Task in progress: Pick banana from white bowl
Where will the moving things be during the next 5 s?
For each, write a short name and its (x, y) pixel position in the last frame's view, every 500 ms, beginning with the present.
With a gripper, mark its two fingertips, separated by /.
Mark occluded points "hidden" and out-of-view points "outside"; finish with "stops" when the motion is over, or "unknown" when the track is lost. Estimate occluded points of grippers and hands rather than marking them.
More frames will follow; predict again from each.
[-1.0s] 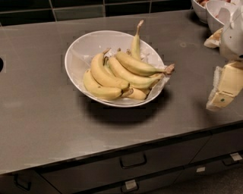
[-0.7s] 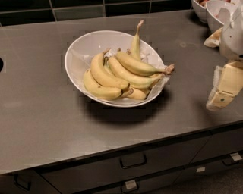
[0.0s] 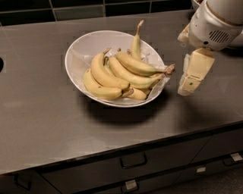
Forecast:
robot gripper: (182, 93)/(179, 39) (171, 89)/(172, 38) (161, 86)/(164, 40) (152, 84)/(157, 42) (143, 82)/(149, 44) (139, 82)/(143, 46) (137, 83)/(141, 49) (137, 83)/(142, 51) (139, 81)/(143, 52) (136, 77)/(140, 55) (136, 75)/(139, 57)

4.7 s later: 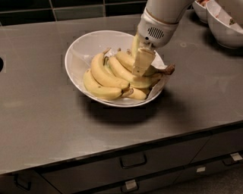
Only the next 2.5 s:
yellow banana with brown stem: (141, 66) (140, 66) (140, 66) (141, 60) (141, 57) (142, 59)
robot gripper: (136, 75)/(139, 56) (135, 74)/(138, 57) (135, 74)/(138, 58) (138, 71)/(138, 54) (141, 69)/(137, 50) (150, 72)/(142, 52)

